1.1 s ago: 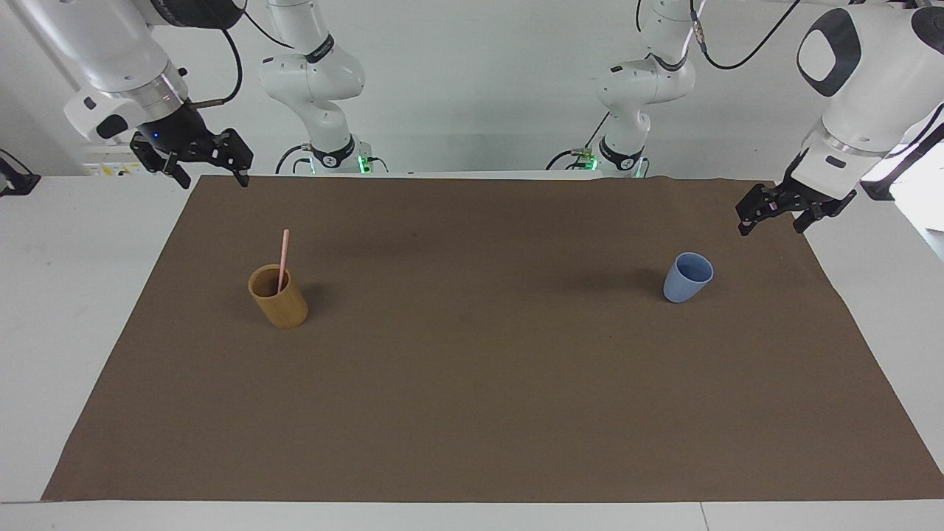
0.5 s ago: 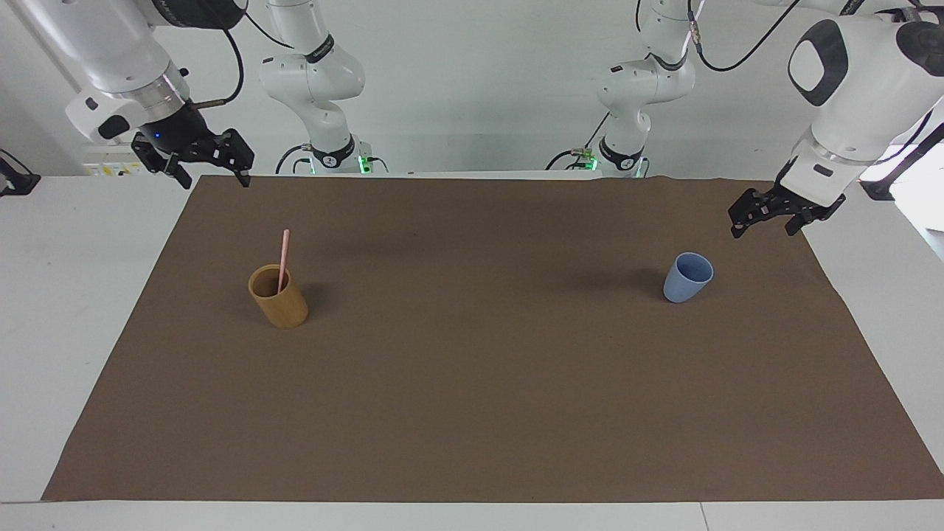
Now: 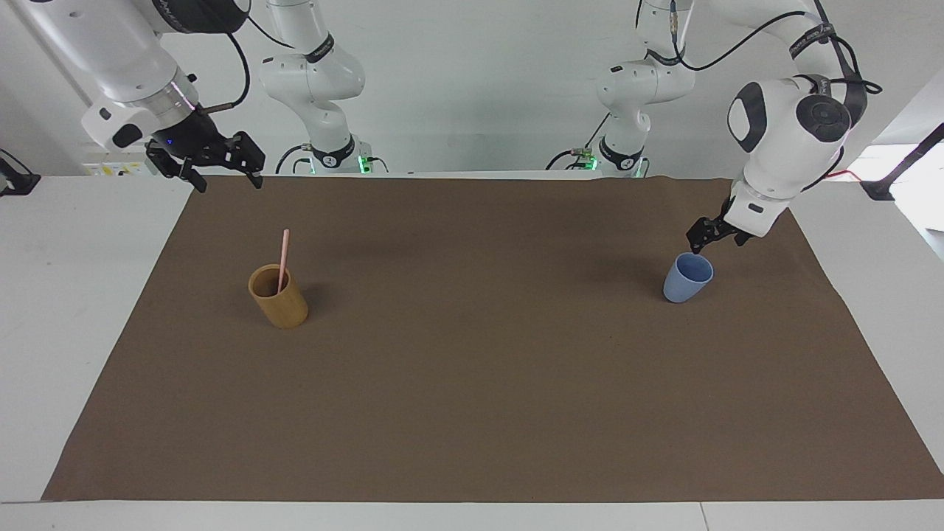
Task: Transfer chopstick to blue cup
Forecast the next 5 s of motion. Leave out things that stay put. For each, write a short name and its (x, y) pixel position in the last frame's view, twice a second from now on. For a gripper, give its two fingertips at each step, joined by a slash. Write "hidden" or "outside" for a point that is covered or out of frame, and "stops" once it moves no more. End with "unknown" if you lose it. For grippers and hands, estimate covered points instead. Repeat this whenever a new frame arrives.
pink chopstick: (282, 274) (282, 274) (282, 274) (280, 273) (280, 270) (275, 261) (280, 241) (340, 219) (415, 227) (483, 236) (496, 235)
blue cup: (687, 277) (687, 277) (687, 277) (664, 275) (599, 275) (491, 285) (483, 295) stops
robot's left gripper: (698, 249)/(739, 242) (691, 263)/(726, 254) (699, 266)/(713, 262) (706, 263)/(708, 262) (599, 259)/(601, 258) (497, 278)/(499, 277) (497, 285)/(504, 283) (490, 289)/(528, 278) (546, 266)/(585, 252) (697, 247)/(741, 231) (769, 239)/(815, 229)
robot's right gripper: (204, 188)/(257, 184) (232, 216)/(278, 215) (256, 251)/(297, 255) (274, 249)/(299, 252) (275, 245)/(290, 247) (276, 238)/(279, 238) (255, 188)/(258, 188) (339, 167)/(343, 167) (424, 177)/(428, 178) (506, 198)/(509, 200) (506, 204)/(508, 206)

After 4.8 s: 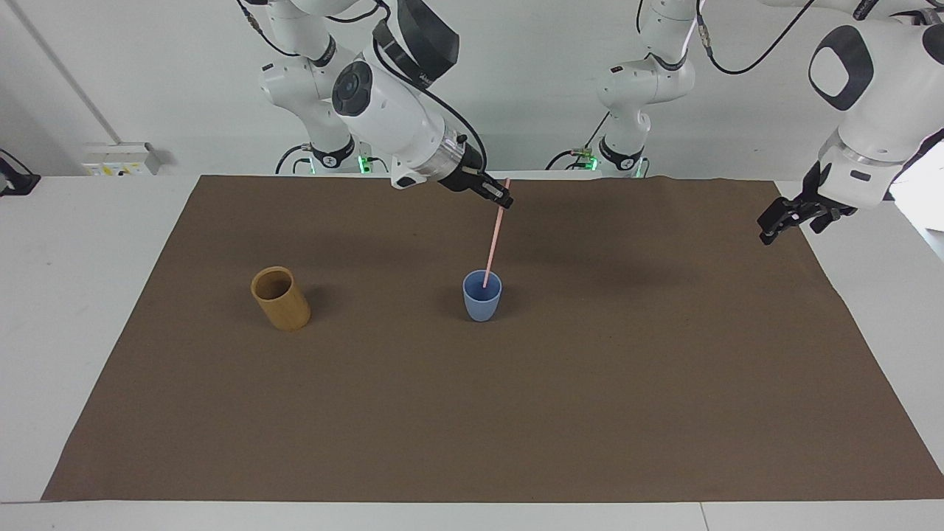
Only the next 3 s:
pink chopstick: (497, 233) (493, 244) (488, 273) (480, 272) stops
robot's left gripper: (770, 239)/(816, 228) (754, 240)/(800, 232) (729, 237)/(777, 231) (719, 237)/(767, 232) stops
robot's right gripper: (506, 202)/(509, 203) (503, 207)/(505, 209) (487, 201)/(506, 215) (340, 231)/(376, 245) (197, 167)/(251, 176) (177, 168)/(236, 170) (178, 171)/(236, 174)

